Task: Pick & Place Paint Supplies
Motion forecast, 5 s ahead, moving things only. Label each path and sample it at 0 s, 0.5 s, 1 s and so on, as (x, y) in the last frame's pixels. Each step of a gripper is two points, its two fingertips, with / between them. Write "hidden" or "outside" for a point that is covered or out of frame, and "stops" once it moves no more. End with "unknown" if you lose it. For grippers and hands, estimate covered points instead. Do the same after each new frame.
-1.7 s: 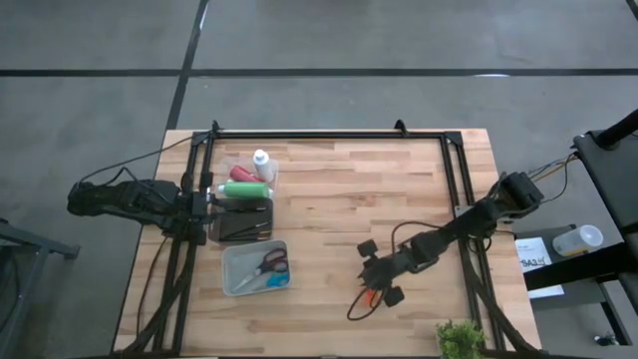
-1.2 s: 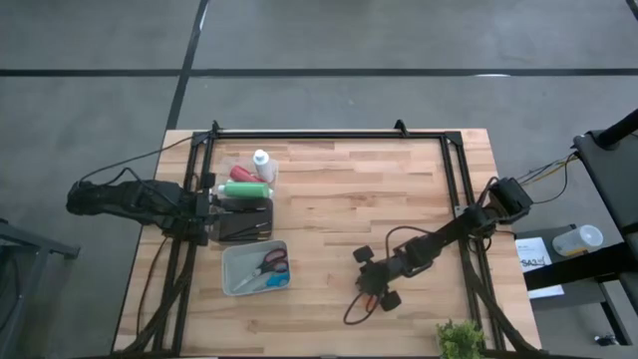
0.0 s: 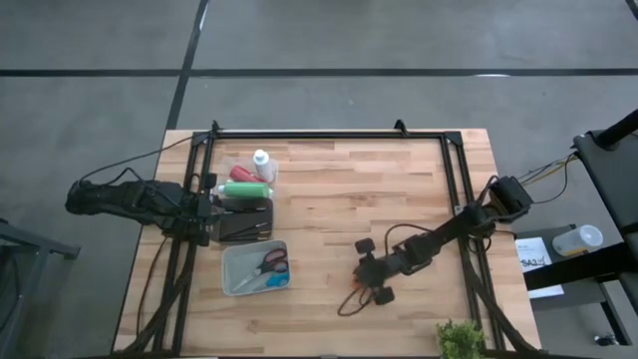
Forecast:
orange-handled scissors: (366, 285) (364, 279) (363, 277) (361, 276) (347, 275) (308, 274) (279, 273) (264, 274) stops
robot's right gripper: (354, 279)/(352, 273) (351, 272)/(350, 266) (351, 270)/(351, 270) (349, 270)/(349, 270) (335, 269)/(335, 269) (299, 264)/(299, 263) (259, 262)/(259, 262) (252, 259)/(252, 259) (254, 261)/(254, 261) (254, 265)/(253, 259) (253, 272)/(252, 263)

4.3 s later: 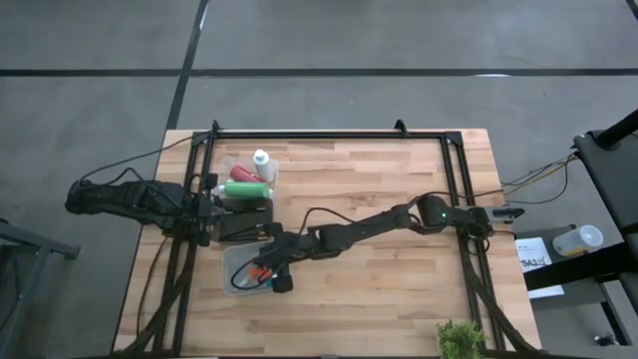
robot's right gripper: (254, 262)/(254, 262) (255, 267)/(254, 258) (253, 278)/(250, 269) (272, 271)/(272, 270) (336, 230)/(336, 230) (385, 223)/(385, 223) (403, 212)/(403, 212) (405, 207)/(405, 207) (410, 237)/(409, 237) (407, 232)/(407, 232) (407, 233)/(407, 232)

